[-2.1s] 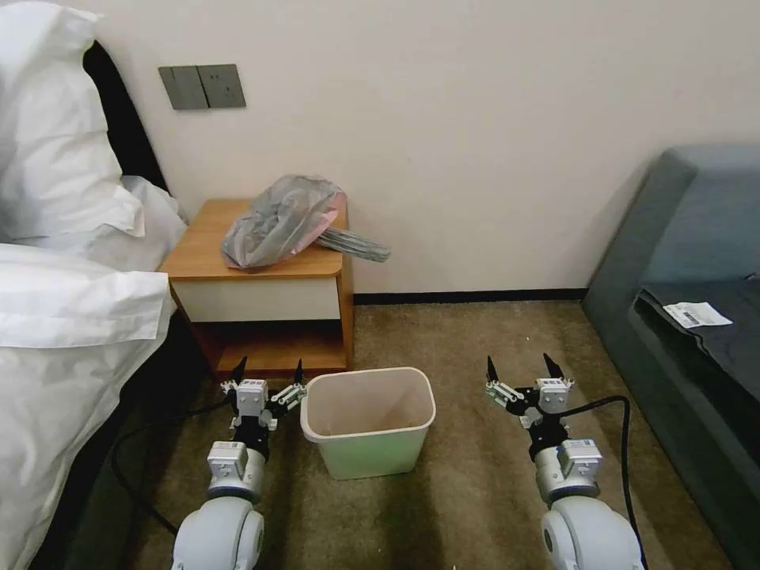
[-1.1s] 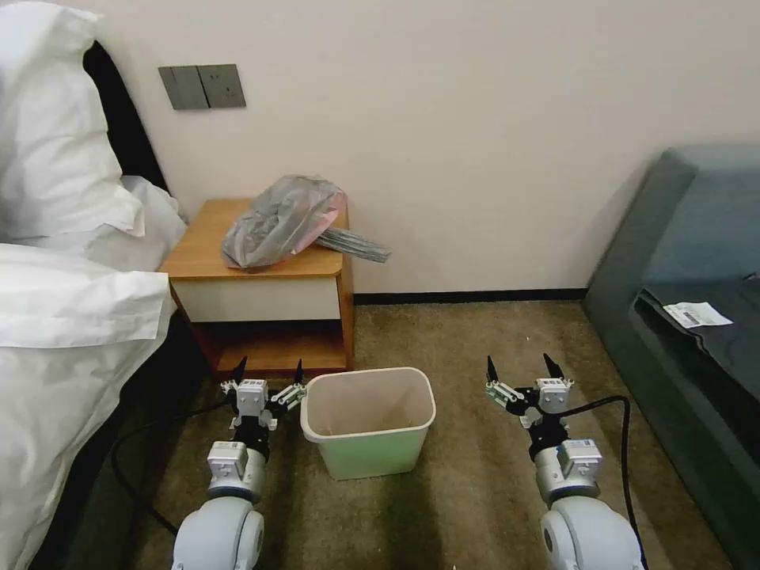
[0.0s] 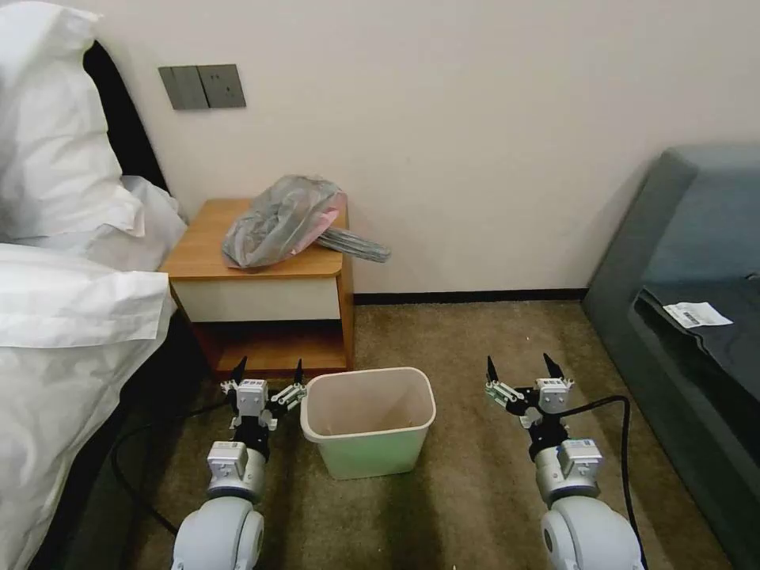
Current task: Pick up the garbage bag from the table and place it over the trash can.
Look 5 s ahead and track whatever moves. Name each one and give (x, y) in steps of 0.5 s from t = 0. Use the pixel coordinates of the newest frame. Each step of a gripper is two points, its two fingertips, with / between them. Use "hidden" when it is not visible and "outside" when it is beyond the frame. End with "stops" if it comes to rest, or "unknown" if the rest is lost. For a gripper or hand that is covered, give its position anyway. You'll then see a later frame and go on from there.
robot's left gripper: (247, 358)/(301, 360) (216, 347)/(273, 348) (173, 327)/(233, 323) (178, 340)/(238, 335) (181, 357)/(239, 349) (186, 361)/(242, 353) (182, 366)/(239, 358) (186, 371)/(243, 363) (190, 373)/(246, 365) stops
robot's right gripper: (546, 357)/(491, 359) (554, 358)/(497, 359) (601, 337)/(528, 338) (570, 274)/(498, 290) (507, 256)/(447, 276) (434, 237)/(390, 266) (438, 219)/(401, 253) (459, 229)/(421, 266) (412, 239)/(382, 276) (399, 228)/(372, 265) (372, 228)/(352, 267)

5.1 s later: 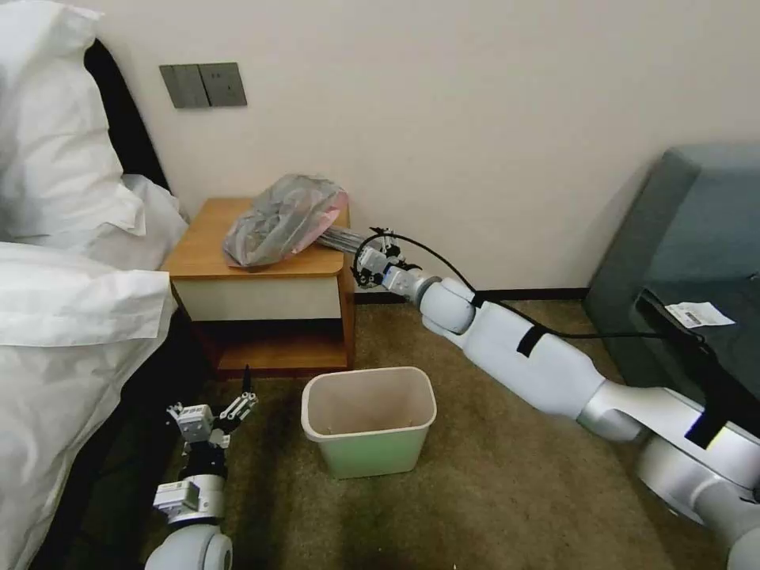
gray garbage bag: (294, 224) (294, 224) (294, 224) (293, 223) (297, 242) (303, 311) (309, 380) (315, 409) (321, 413) (327, 417) (329, 418)
robot's left gripper: (190, 375)/(247, 366) (189, 376)/(246, 366) (190, 377)/(246, 367) (189, 376)/(245, 367) (167, 390)/(224, 375) (148, 383)/(204, 364) (157, 382)/(213, 363) (165, 380)/(221, 363) (167, 377)/(222, 361) (159, 372)/(215, 356) (165, 365)/(220, 348)
robot's right gripper: (371, 227)/(351, 266) (370, 227)/(355, 259) (362, 238)/(357, 249) (360, 237)/(360, 237) (370, 255)/(370, 255) (369, 336)/(369, 336) (388, 376)/(388, 377) (390, 392)/(390, 392) (407, 378)/(391, 398) (455, 364)/(425, 402) (501, 314)/(460, 345)

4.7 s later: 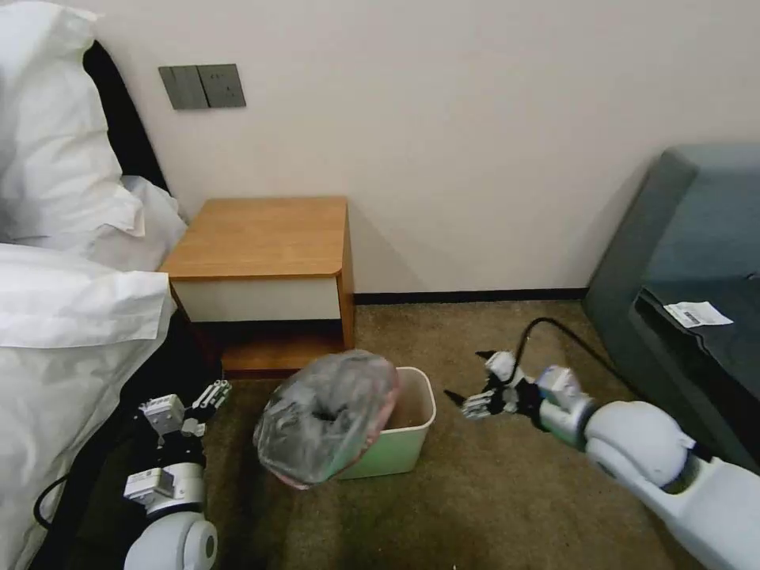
gray garbage bag: (329, 418) (329, 418) (330, 418) (331, 417) (335, 417) (339, 415) (341, 414) (341, 417) (338, 424) (318, 404) (298, 384)
light green trash can: (368, 422) (368, 422) (368, 422) (368, 422) (368, 422) (368, 422) (368, 423) (367, 430) (366, 438) (347, 415) (329, 392)
robot's left gripper: (161, 371)/(217, 355) (193, 352)/(242, 335) (266, 394)/(313, 389) (275, 422)/(319, 411) (278, 422)/(321, 409) (287, 421)/(329, 408) (291, 424)/(329, 412) (308, 421)/(321, 417) (303, 419)/(308, 418) (262, 388)/(266, 385) (247, 377)/(252, 374)
robot's right gripper: (481, 352)/(449, 389) (503, 295)/(456, 319) (542, 290)/(489, 298) (537, 296)/(484, 305) (533, 299)/(480, 308) (531, 303)/(477, 312) (533, 302)/(479, 311) (534, 296)/(479, 306) (535, 294)/(480, 304) (485, 294)/(431, 301) (374, 353)/(323, 375)

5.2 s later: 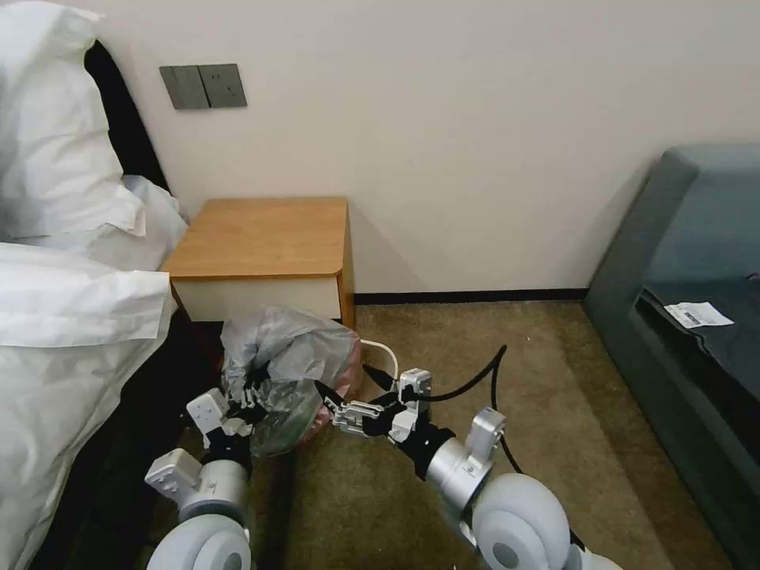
gray garbage bag: (290, 376) (291, 376) (290, 379) (289, 379) (295, 377) (300, 373) (305, 367) (303, 367) (304, 371) (307, 374) (312, 377)
light green trash can: (322, 382) (323, 385) (323, 386) (320, 384) (315, 380) (311, 373) (305, 369) (304, 370) (306, 373) (309, 376) (314, 379)
robot's left gripper: (248, 373)/(252, 371) (252, 374)/(256, 372) (253, 375)/(257, 373) (250, 375)/(254, 372) (242, 373)/(246, 371) (238, 367)/(242, 365) (233, 365)/(237, 362) (232, 365)/(236, 363) (234, 369)/(238, 366) (237, 368)/(241, 366) (242, 373)/(246, 370)
robot's right gripper: (366, 368)/(320, 383) (357, 357)/(315, 361) (347, 352)/(322, 354) (338, 349)/(337, 349) (362, 349)/(361, 349) (379, 352)/(379, 352) (392, 353)/(392, 353) (408, 356)/(389, 361) (421, 360)/(378, 379) (428, 363)/(389, 376) (420, 351)/(383, 377)

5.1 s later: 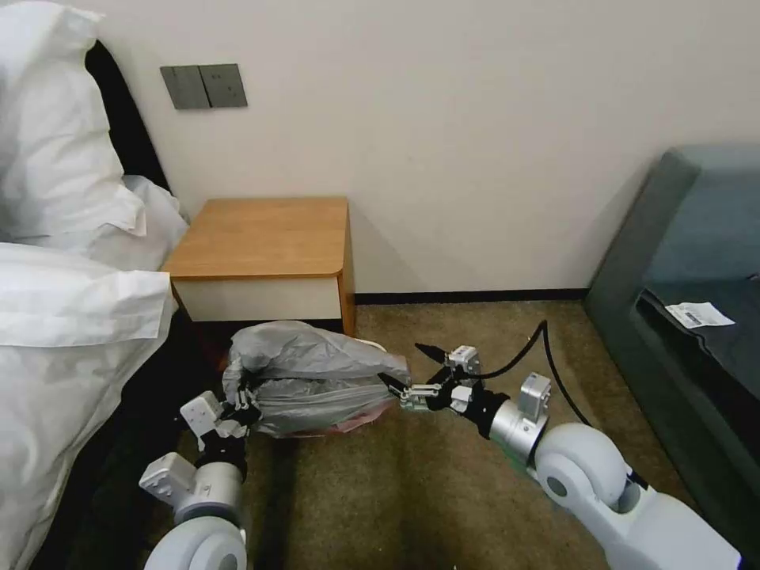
gray garbage bag: (313, 378) (313, 379) (314, 377) (317, 371) (319, 363) (314, 362) stops
light green trash can: (315, 380) (315, 381) (315, 380) (317, 377) (319, 370) (315, 366) stops
robot's left gripper: (242, 374)/(246, 371) (243, 375)/(247, 373) (241, 374)/(245, 371) (243, 374)/(247, 371) (247, 357)/(251, 353) (246, 354)/(250, 351) (245, 357)/(248, 354) (242, 357)/(244, 354) (241, 363)/(243, 360) (247, 366)/(250, 363) (248, 366)/(251, 363)
robot's right gripper: (419, 348)/(382, 374) (405, 346)/(376, 369) (393, 356)/(385, 362) (395, 344)/(395, 344) (407, 334)/(407, 334) (403, 356)/(397, 360) (408, 360)/(380, 380) (432, 364)/(394, 396) (409, 396)/(369, 431) (397, 390)/(357, 421) (381, 389)/(358, 407)

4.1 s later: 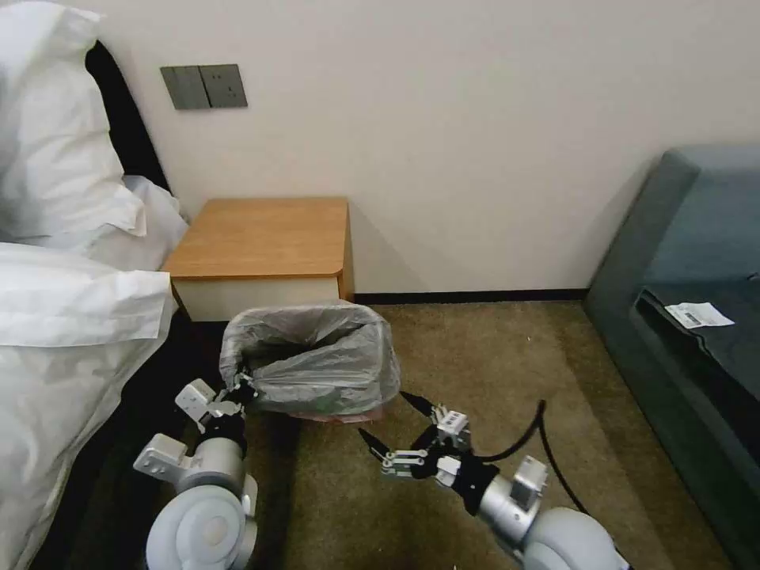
gray garbage bag: (310, 361) (310, 361) (311, 360) (311, 360) (315, 357) (319, 355) (318, 355) (302, 375) (302, 391) (303, 399) (310, 404)
light green trash can: (311, 363) (312, 363) (312, 363) (312, 362) (316, 359) (319, 356) (318, 357) (303, 378) (303, 394) (304, 403) (310, 408)
robot's left gripper: (244, 363)/(246, 360) (248, 364)/(251, 360) (248, 368)/(251, 365) (249, 368)/(251, 365) (249, 366)/(251, 363) (255, 363)/(257, 359) (250, 363)/(253, 359) (241, 373)/(243, 370) (238, 384)/(242, 381) (239, 386)/(243, 384) (245, 391)/(249, 389)
robot's right gripper: (402, 395)/(362, 430) (396, 392)/(358, 422) (376, 392)/(357, 406) (365, 398)/(365, 398) (366, 407)/(366, 407) (378, 404)/(378, 404) (384, 402)/(382, 403) (424, 435)/(405, 463) (419, 347)/(380, 386) (334, 360)/(320, 377) (304, 392)/(304, 392)

